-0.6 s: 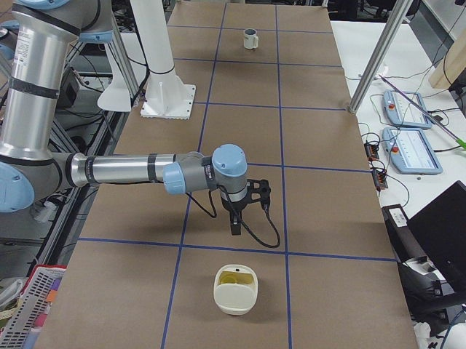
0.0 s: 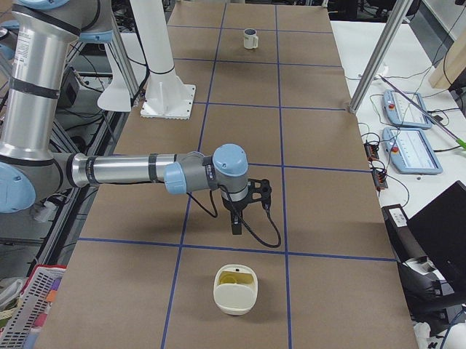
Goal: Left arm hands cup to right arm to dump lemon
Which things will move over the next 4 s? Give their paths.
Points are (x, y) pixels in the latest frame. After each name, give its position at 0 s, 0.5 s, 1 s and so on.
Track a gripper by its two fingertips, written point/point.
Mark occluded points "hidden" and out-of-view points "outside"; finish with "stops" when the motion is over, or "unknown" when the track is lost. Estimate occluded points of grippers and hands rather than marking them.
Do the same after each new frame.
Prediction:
robot's right gripper: (238, 207)/(239, 231) (238, 208)/(238, 232) (239, 208)/(240, 232) (241, 208)/(241, 232) (243, 208)/(243, 232) (243, 206)/(243, 230) (244, 205)/(244, 229) (245, 204)/(245, 228) (248, 203)/(248, 227)

